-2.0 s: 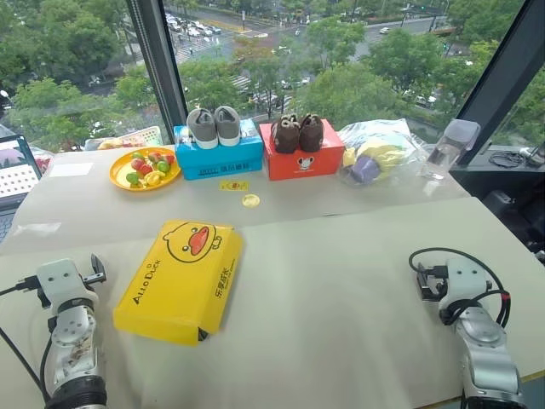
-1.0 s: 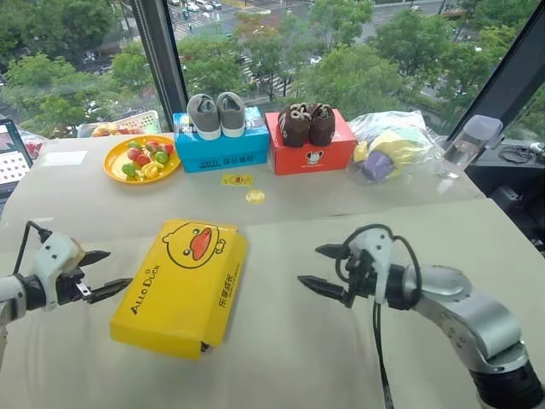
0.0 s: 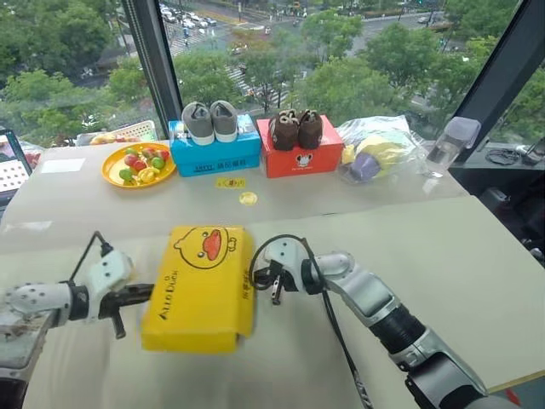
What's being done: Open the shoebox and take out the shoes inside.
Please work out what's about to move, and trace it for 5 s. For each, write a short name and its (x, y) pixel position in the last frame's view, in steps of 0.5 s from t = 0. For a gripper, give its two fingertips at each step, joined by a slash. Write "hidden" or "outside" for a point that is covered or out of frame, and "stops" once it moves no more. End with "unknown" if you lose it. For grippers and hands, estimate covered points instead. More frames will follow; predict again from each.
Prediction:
yellow duck shoebox: (200, 288) (250, 279) (260, 277) (260, 277) (260, 277) (260, 277) (237, 275) (215, 277) (203, 278) stops
left gripper: (162, 291)/(161, 288) (210, 293)/(209, 291) (203, 278)/(201, 275) (142, 331)/(141, 329) (164, 337)/(162, 334) (180, 343)/(178, 339) (190, 346)/(188, 343) (192, 352)/(190, 350) (193, 357)/(192, 354) (180, 333)/(178, 330) (177, 305)/(175, 303)
right gripper: (244, 278)/(245, 274) (278, 262)/(279, 259) (305, 272)/(306, 269) (300, 267)/(301, 264) (297, 270)/(297, 267) (299, 288)/(299, 285) (260, 280)/(260, 276) (210, 264)/(210, 260) (170, 247)/(170, 244) (246, 218)/(247, 212) (251, 261)/(237, 231)

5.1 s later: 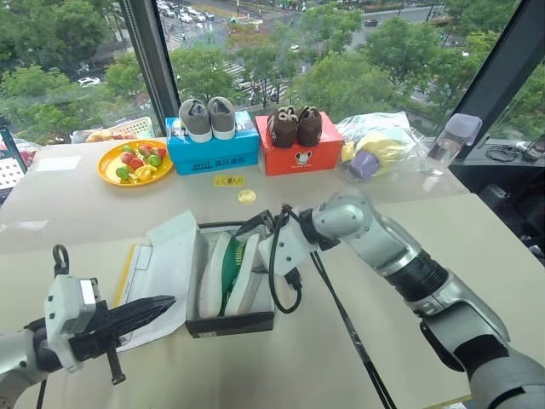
yellow duck shoebox: (203, 278) (203, 278) (202, 273) (199, 255) (207, 256) stops
green shoe with white sole: (244, 276) (244, 276) (239, 271) (220, 251) (241, 216) (327, 131) (343, 201) (340, 233) stops
green shoe with white sole: (219, 273) (219, 273) (215, 268) (203, 247) (209, 253) stops
left gripper: (176, 300)/(175, 297) (184, 302)/(183, 299) (190, 302)/(188, 299) (191, 299)/(189, 297) (192, 298)/(190, 295) (196, 298)/(194, 295) (197, 297)/(196, 294) (198, 297)/(197, 294) (197, 298)/(195, 296) stops
right gripper: (252, 270)/(235, 235) (249, 274)/(239, 251) (243, 268)/(240, 258) (236, 247)/(233, 235) (257, 217)/(259, 205) (336, 145)/(340, 138) (341, 222)/(355, 214) (328, 251)/(352, 245) (290, 276)/(305, 243) (223, 266)/(214, 223) (223, 261)/(203, 236)

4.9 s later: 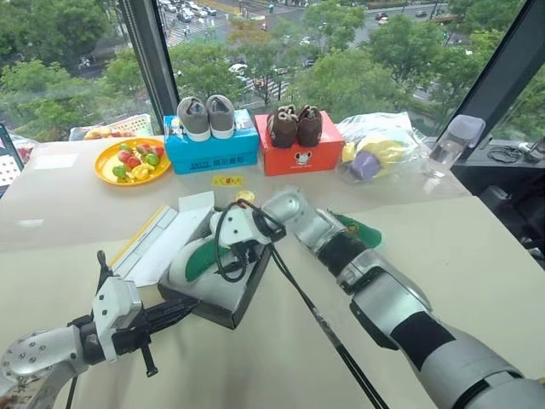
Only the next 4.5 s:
green shoe with white sole: (209, 253) (209, 253) (206, 233) (199, 218) (284, 141) (347, 257) (351, 271) stops
left gripper: (200, 302)/(198, 299) (198, 300)/(197, 297) (199, 297)/(197, 295) (201, 296)/(199, 293) (203, 296)/(201, 293) (206, 297)/(204, 295) (207, 297)/(205, 295) (170, 285)/(168, 283) (134, 272)/(131, 271) (100, 264)/(97, 264)
right gripper: (224, 263)/(202, 234) (217, 251)/(209, 242) (211, 231)/(207, 224) (202, 216)/(202, 211) (287, 149)/(289, 143) (346, 254)/(347, 248) (348, 269)/(352, 262) (355, 265)/(360, 256) (362, 261)/(368, 249) (376, 260)/(387, 243)

